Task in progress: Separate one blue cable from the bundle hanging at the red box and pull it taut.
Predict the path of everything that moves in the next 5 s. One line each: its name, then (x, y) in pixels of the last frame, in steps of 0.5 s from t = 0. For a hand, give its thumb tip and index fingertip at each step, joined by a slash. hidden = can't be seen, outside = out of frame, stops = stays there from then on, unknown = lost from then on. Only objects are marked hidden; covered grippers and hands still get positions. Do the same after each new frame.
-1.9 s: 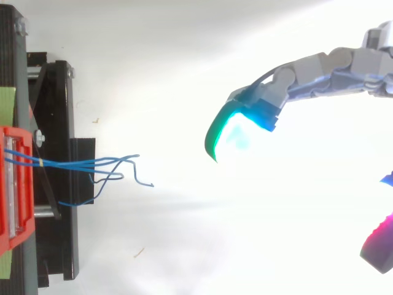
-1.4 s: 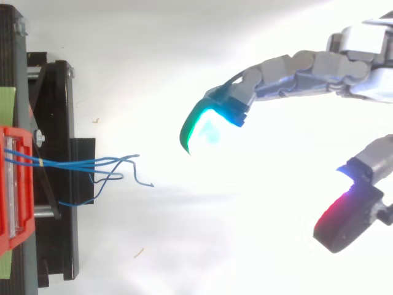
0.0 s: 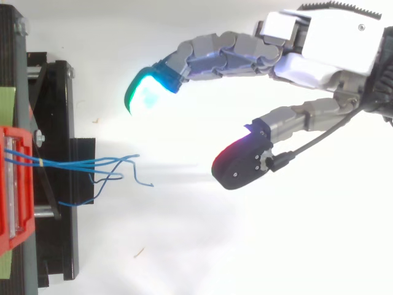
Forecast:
robot hand: (209, 166)/(138, 117) (183, 160)/(126, 119) (163, 158)/(109, 124) (161, 159)/(107, 128) (160, 163)/(107, 134) (160, 168)/(106, 139) (157, 171)/(104, 144) (150, 173)/(97, 149) (140, 175)/(88, 154) (126, 180)/(76, 161) (119, 199)/(70, 178)

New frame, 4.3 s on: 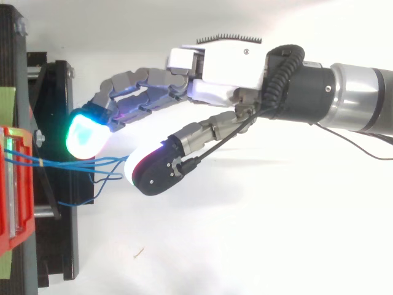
blue cable: (92, 163) (92, 163) (92, 163) (92, 162) (92, 162) (92, 175) (94, 186) (92, 190) (92, 197) (92, 199) (94, 200)
blue cable bundle: (82, 171) (82, 171) (82, 171) (83, 169) (84, 168) (85, 180) (88, 189) (87, 194) (86, 201) stops
robot hand: (128, 176)/(79, 157) (122, 186)/(72, 167) (114, 219)/(67, 196) (117, 204)/(77, 190) (112, 189)/(76, 183) (104, 204)/(77, 195) (102, 212)/(91, 209) (95, 218)/(86, 214) (94, 223)/(84, 223) (95, 227)/(87, 227) (105, 232)/(94, 226)

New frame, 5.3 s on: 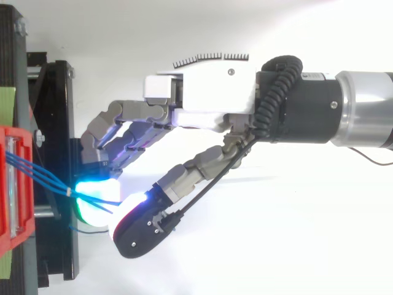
blue cable: (96, 200) (96, 201) (95, 201) (94, 200) (93, 200) (95, 196) (96, 193) (97, 190) (100, 192) (103, 193) (104, 194)
blue cable bundle: (90, 203) (90, 203) (89, 203) (88, 203) (87, 203) (87, 200) (87, 197) (87, 194) (88, 196) stops
robot hand: (112, 235)/(98, 226) (112, 237)/(99, 227) (108, 233)/(98, 227) (104, 229)/(97, 228) (101, 226)/(95, 228) (102, 220)/(99, 223) (103, 215)/(103, 218) (104, 210)/(107, 213) (110, 220)/(108, 214) (117, 230)/(109, 214) (129, 242)/(110, 214)

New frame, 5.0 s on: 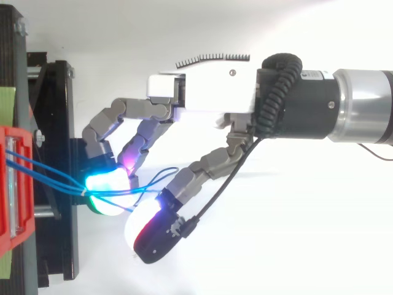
blue cable: (104, 194) (104, 194) (106, 196) (106, 198) (106, 199) (107, 200) (106, 200) (104, 202) (105, 205) (105, 208) (104, 203)
blue cable bundle: (90, 197) (90, 198) (91, 200) (92, 201) (92, 202) (92, 202) (92, 202) (91, 204) (91, 207) (92, 209) (89, 205)
robot hand: (129, 242)/(110, 214) (111, 228)/(112, 214) (123, 237)/(115, 215) (116, 231)/(115, 215) (109, 226)/(115, 216) (119, 234)/(116, 216) (119, 232)/(115, 217) (104, 220)/(114, 217) (109, 228)/(115, 217) (116, 234)/(115, 217) (114, 229)/(110, 214)

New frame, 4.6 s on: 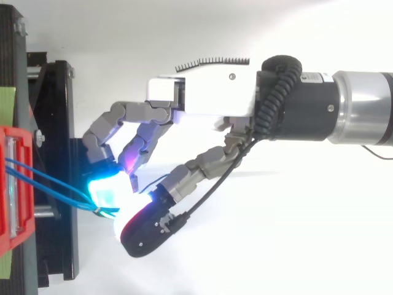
blue cable: (106, 209) (104, 201) (102, 193) (101, 187) (100, 185) (100, 189) (100, 193) stops
blue cable bundle: (92, 210) (88, 204) (85, 198) (82, 192) (80, 191) (79, 193) (79, 196) (80, 199) (80, 199) (80, 201) (80, 204)
robot hand: (118, 235)/(115, 217) (113, 228)/(109, 213) (108, 220)/(104, 210) (103, 213)/(101, 206) (102, 209)/(100, 207) (102, 210)/(100, 211) (101, 211)/(101, 213) (105, 216)/(103, 215) (104, 216)/(107, 216) (107, 219)/(107, 216) (110, 223)/(108, 216)

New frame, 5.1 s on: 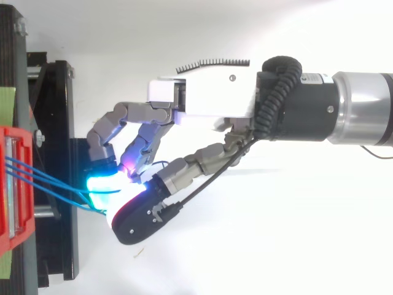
blue cable: (103, 192) (103, 192) (103, 191) (104, 192) (104, 194) (103, 194) (103, 199) (105, 200) (106, 202) (110, 201) (127, 197)
blue cable bundle: (80, 204) (78, 207) (76, 209) (75, 211) (76, 213) (75, 210) (75, 212) (75, 213) (75, 213) (73, 212) (69, 202)
robot hand: (111, 224)/(108, 216) (108, 221)/(110, 215) (106, 218)/(112, 215) (104, 216)/(113, 215) (109, 224)/(112, 217) (96, 205)/(109, 215) (102, 211)/(106, 215) (101, 213)/(105, 218) (101, 216)/(104, 220) (107, 215)/(110, 219) (137, 210)/(142, 214)

